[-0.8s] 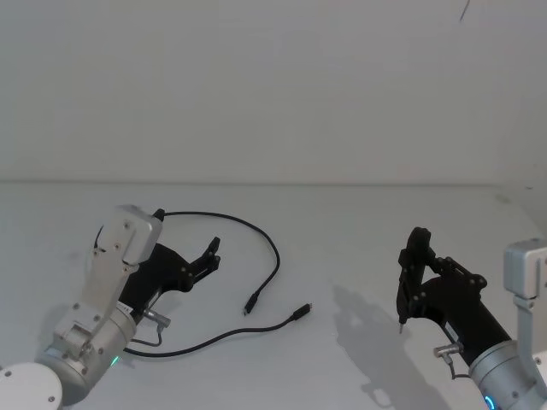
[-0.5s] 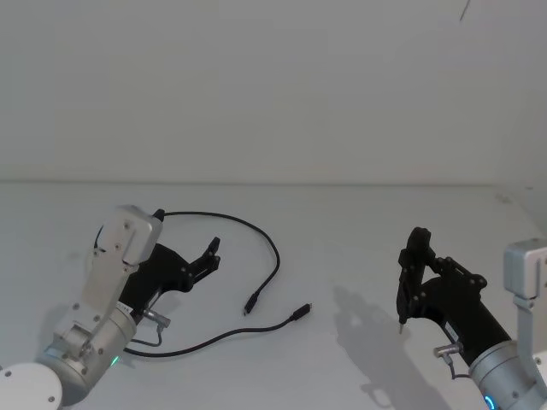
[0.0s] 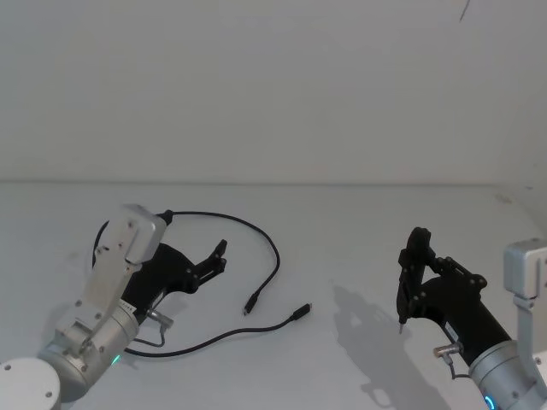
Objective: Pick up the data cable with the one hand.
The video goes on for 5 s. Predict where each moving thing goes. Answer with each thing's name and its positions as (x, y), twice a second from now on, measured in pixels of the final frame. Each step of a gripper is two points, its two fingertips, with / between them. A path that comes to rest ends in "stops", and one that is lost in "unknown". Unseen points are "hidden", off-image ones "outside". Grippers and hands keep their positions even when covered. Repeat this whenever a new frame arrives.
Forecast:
robot's left gripper: (172, 210)/(224, 240) (198, 222)/(245, 258) (224, 257)/(261, 301) (232, 299)/(259, 347) (229, 310)/(255, 358) (228, 315)/(254, 363) (233, 321)/(254, 359) (240, 336)/(250, 352) (242, 347)/(243, 350) (237, 334)/(238, 337) (240, 323)/(242, 326)

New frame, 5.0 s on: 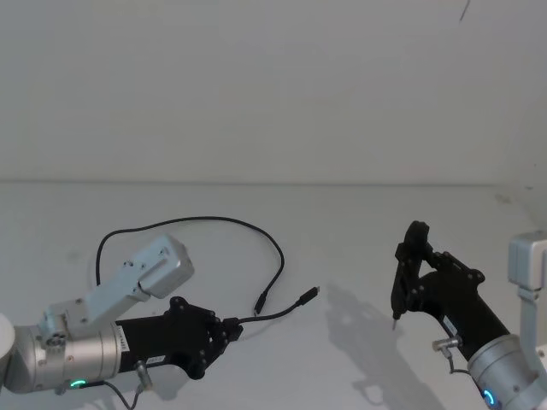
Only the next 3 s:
black electric screwdriver: (408, 270) (385, 246) (366, 232) (359, 220) (355, 219) (354, 223) (354, 228)
robot's right gripper: (402, 249)/(419, 245) (381, 222)/(397, 220) (362, 207)/(377, 206) (358, 195)/(373, 194) (355, 194)/(370, 192) (352, 205)/(367, 204) (353, 207)/(368, 205)

